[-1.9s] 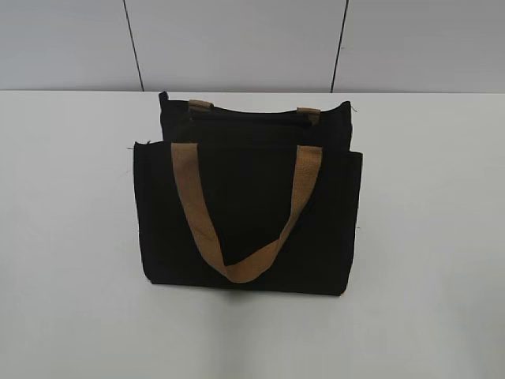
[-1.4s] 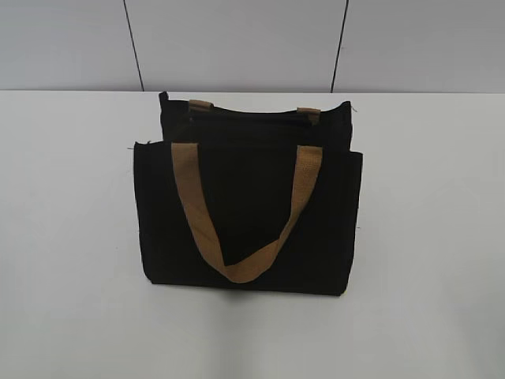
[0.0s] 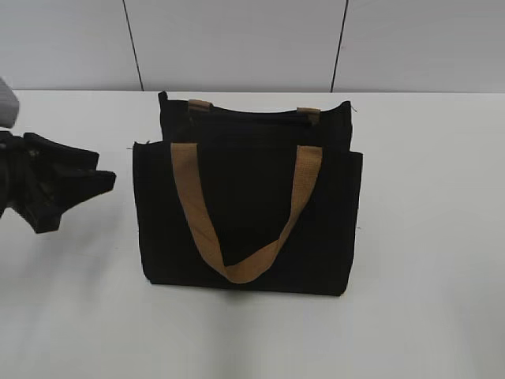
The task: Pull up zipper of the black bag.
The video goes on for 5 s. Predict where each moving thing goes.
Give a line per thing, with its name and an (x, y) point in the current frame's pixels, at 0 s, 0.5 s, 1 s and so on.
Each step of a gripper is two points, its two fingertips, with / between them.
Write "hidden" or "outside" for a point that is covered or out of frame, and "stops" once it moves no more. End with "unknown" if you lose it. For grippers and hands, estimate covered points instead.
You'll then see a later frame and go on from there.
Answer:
robot's left gripper: (98, 162)/(112, 180) (145, 200)/(150, 217) (184, 205)/(185, 209) (150, 164)/(150, 164) (129, 140)/(130, 142) (161, 198)/(167, 216) (183, 191)/(185, 198) (164, 168)/(164, 168) (158, 171)/(158, 171) (162, 172)/(167, 197) (180, 183)/(180, 185)

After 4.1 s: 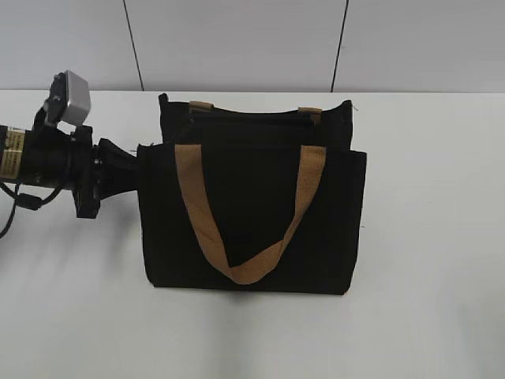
robot's left gripper: (158, 173)/(159, 176) (168, 177)/(173, 202) (178, 179)/(179, 181) (128, 112)/(129, 114) (102, 79)/(104, 80) (105, 60)/(107, 62) (114, 58)/(115, 60) (116, 62)/(118, 63) (118, 59)/(120, 61) (117, 54)/(119, 55) (121, 51)/(123, 52)
robot's right gripper: outside outside outside outside outside outside outside outside (335, 144)/(384, 130) (151, 115)/(182, 106) (154, 133)/(179, 126)

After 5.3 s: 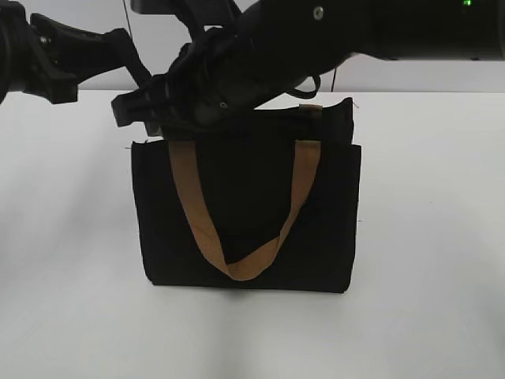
robot's left gripper: (122, 50)/(124, 52) (126, 46)/(127, 48) (127, 45)/(128, 46) (127, 45)/(128, 46) (116, 63)/(118, 64) (110, 108)/(112, 109) (98, 121)/(100, 122) (83, 108)/(85, 109) (79, 103)/(81, 103) (86, 105)/(90, 107) (79, 99)/(112, 106)
robot's right gripper: (149, 127)/(171, 122) (144, 128)/(165, 126) (142, 119)/(162, 120) (153, 125)/(153, 125) (166, 125)/(166, 125) (172, 121)/(172, 121) (171, 115)/(171, 115) (212, 130)/(213, 130) (301, 140)/(301, 140) (332, 135)/(337, 133) (307, 149)/(350, 126)

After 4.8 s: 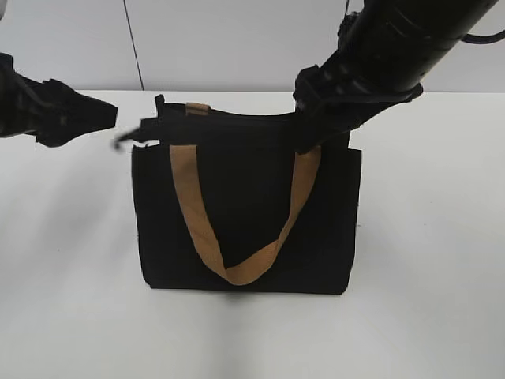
robot's left gripper: (78, 104)/(113, 116) (77, 49)/(118, 58) (67, 132)/(113, 152) outside outside outside outside outside stops
robot's right gripper: (296, 148)/(337, 127) (360, 119)/(407, 88) (443, 173)/(487, 130) outside outside outside outside outside stops

